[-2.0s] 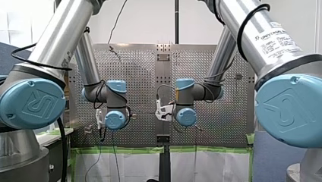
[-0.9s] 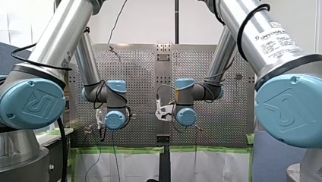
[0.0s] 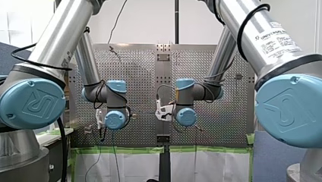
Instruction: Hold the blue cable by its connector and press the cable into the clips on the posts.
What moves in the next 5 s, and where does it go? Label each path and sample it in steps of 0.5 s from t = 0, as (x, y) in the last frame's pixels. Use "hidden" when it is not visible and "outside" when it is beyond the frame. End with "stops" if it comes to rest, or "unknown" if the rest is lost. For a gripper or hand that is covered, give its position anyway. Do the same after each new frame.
blue cable with connector: (115, 147) (115, 147) (115, 147) (115, 147) (115, 147) (113, 150) (113, 151) (113, 151) (114, 148) (115, 141) (118, 133)
robot's left gripper: (127, 111) (127, 111) (127, 111) (127, 111) (127, 111) (126, 118) (126, 118) (126, 118) (127, 117) (126, 106) (128, 90)
robot's right gripper: (172, 108) (172, 108) (172, 108) (172, 108) (172, 108) (171, 115) (171, 120) (171, 120) (171, 117) (169, 99) (167, 81)

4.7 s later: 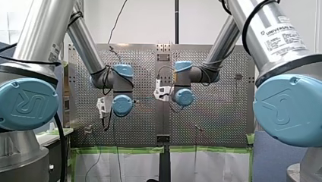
blue cable with connector: (116, 138) (120, 130) (119, 126) (116, 122) (116, 118) (115, 113) (108, 110) (104, 108) (105, 108) (107, 108) (108, 108)
robot's left gripper: (127, 100) (129, 83) (125, 73) (123, 69) (119, 64) (113, 60) (105, 53) (103, 49) (101, 52) stops
robot's right gripper: (168, 92) (166, 77) (163, 79) (158, 71) (150, 61) (145, 49) (146, 48) (145, 44) (143, 48) (143, 46) (146, 47)

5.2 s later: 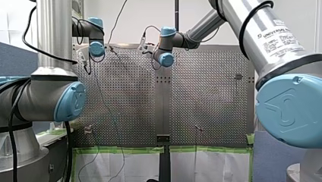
blue cable with connector: (108, 109) (109, 109) (111, 110) (109, 110) (110, 110) (111, 110) (111, 110) (113, 110) stops
robot's left gripper: (99, 51) (102, 53) (101, 52) (100, 51) (100, 52) (101, 55) (101, 57) (103, 59) (103, 53) (105, 43) (106, 49)
robot's right gripper: (147, 48) (148, 51) (152, 52) (154, 50) stops

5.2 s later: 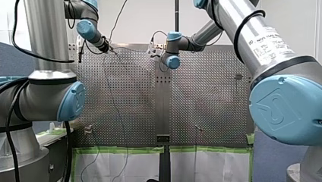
robot's left gripper: (107, 48) (107, 47) (107, 47) (110, 47) (119, 44) (125, 48) (130, 50) (122, 52) stops

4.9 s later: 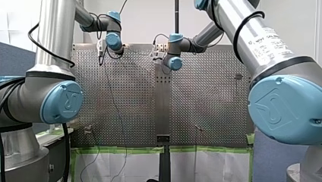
blue cable with connector: (116, 110) (116, 110) (115, 110) (115, 110) (112, 111) (109, 112) (107, 113) (109, 113) (111, 113) (113, 112) (116, 112)
robot's left gripper: (121, 50) (121, 50) (121, 50) (123, 53) (127, 65) (132, 81) (140, 93) (144, 104) (149, 114) (156, 120) (161, 132)
robot's right gripper: (158, 55) (158, 57) (159, 58) (160, 62) (163, 72) (168, 78) (172, 93) (176, 114) (183, 124) (192, 135) (199, 135)

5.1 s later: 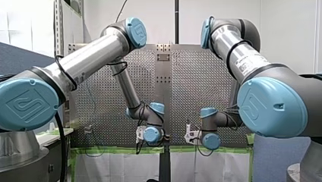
blue cable with connector: (116, 112) (120, 111) (125, 110) (128, 108) (131, 107) (132, 106) stops
robot's left gripper: (162, 133) (167, 144) (175, 148) (183, 143) (185, 148) (187, 143) (192, 133) (191, 127) (191, 129) stops
robot's right gripper: (200, 135) (209, 140) (218, 136) (221, 133) (223, 132) (225, 133) (229, 131) stops

